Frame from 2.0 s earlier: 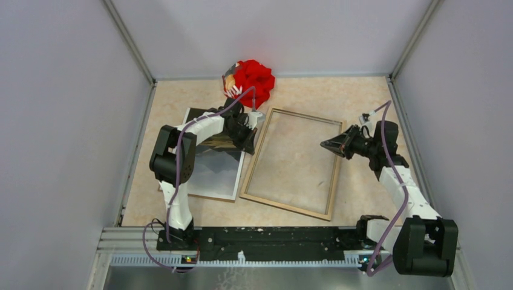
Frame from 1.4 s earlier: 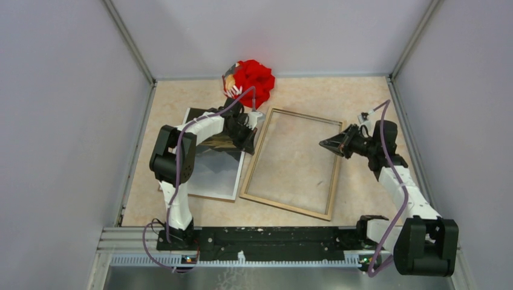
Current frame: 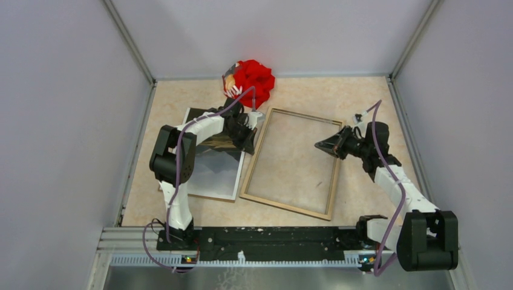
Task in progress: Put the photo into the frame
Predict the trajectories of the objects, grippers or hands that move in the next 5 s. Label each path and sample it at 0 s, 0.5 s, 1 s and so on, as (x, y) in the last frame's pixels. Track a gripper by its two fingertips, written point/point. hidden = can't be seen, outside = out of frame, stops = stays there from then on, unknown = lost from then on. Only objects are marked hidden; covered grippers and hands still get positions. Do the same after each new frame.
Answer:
robot's right gripper: (315, 144)/(315, 144) (314, 143)/(314, 143) (313, 142)/(313, 142) (312, 146)/(312, 146) (315, 149)/(315, 149) (318, 152)/(318, 152) (319, 154)/(319, 154) (319, 155)/(320, 156) (318, 160)/(321, 163) (322, 162)/(329, 166) (325, 163)/(334, 168)

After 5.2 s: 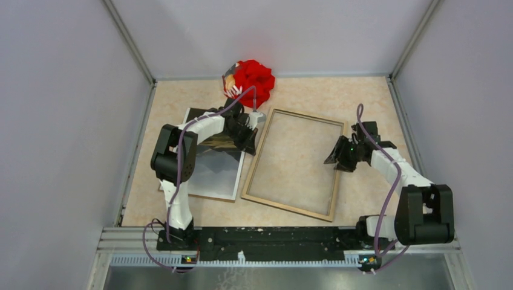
robot's left gripper: (255, 154)/(255, 154) (255, 154)/(255, 154) (255, 154)/(255, 154) (256, 154)/(256, 154) (255, 154)/(255, 154) (255, 154)/(255, 154) (254, 155)/(254, 155) (252, 159)/(252, 159) (211, 125)/(219, 129) (160, 143)/(169, 145) (163, 147)/(171, 148)
robot's right gripper: (325, 163)/(334, 167) (324, 164)/(333, 168) (324, 163)/(332, 167) (324, 158)/(336, 162) (326, 156)/(340, 160) (333, 154)/(347, 160) (328, 151)/(340, 158) (325, 140)/(336, 147) (295, 124)/(309, 126) (230, 160)/(243, 158) (230, 154)/(243, 154)

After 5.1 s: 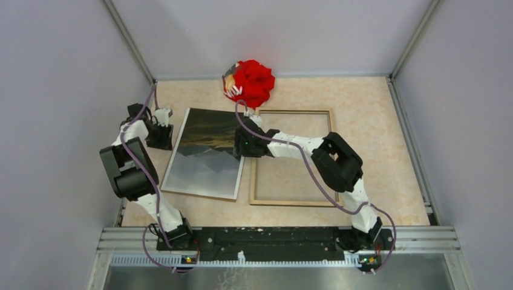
robot's left gripper: (164, 147)/(172, 149) (169, 143)/(178, 145) (173, 145)/(180, 146) (176, 144)/(182, 146) (176, 144)/(179, 144) (179, 143)/(181, 144) (180, 143)/(183, 144) (182, 143)/(184, 143) (189, 142)/(190, 143) (185, 135)/(191, 137) (159, 140)/(166, 141)

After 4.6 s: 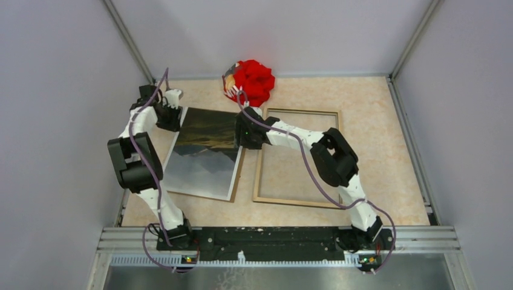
robot's left gripper: (172, 128)/(180, 130) (159, 139)/(167, 141) (166, 141)/(173, 142) (170, 141)/(177, 143) (172, 141)/(178, 143) (172, 142)/(178, 143) (172, 142)/(178, 143) (173, 142)/(178, 143) (174, 142)/(178, 143) (178, 141)/(182, 143) (178, 141)/(182, 142)
robot's right gripper: (235, 147)/(248, 148) (235, 148)/(247, 150) (238, 147)/(249, 151) (237, 148)/(247, 152) (237, 149)/(248, 153) (236, 150)/(248, 153) (235, 152)/(248, 152) (235, 152)/(248, 151) (235, 154)/(248, 151) (221, 157)/(234, 153) (245, 142)/(258, 142)

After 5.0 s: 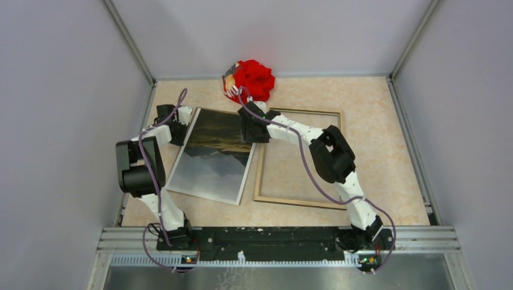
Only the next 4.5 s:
robot's right gripper: (245, 142)/(258, 142) (245, 142)/(258, 142) (244, 140)/(256, 143) (243, 140)/(255, 143) (235, 135)/(248, 136) (238, 138)/(250, 140) (248, 136)/(261, 138) stops

